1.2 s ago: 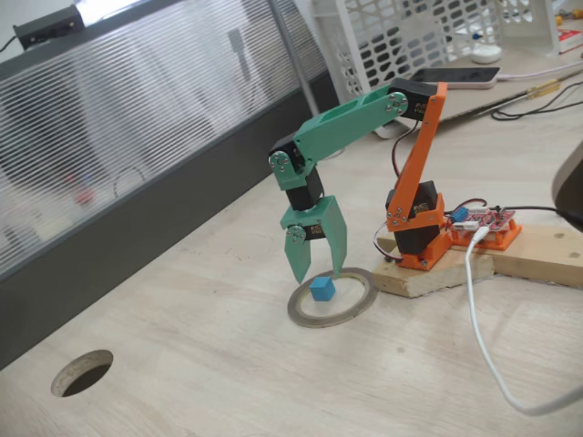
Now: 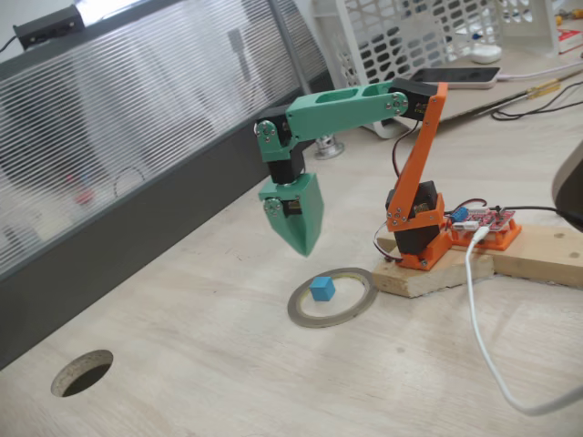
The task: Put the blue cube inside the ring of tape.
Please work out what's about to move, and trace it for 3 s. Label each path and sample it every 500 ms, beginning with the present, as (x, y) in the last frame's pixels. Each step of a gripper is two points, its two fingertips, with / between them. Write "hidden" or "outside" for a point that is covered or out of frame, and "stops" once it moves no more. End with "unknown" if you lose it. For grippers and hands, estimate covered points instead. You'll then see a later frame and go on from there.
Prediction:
green robot gripper: (305, 257)/(309, 255) (356, 240)/(360, 239) (377, 245)/(381, 244) (375, 247)/(379, 246) stops

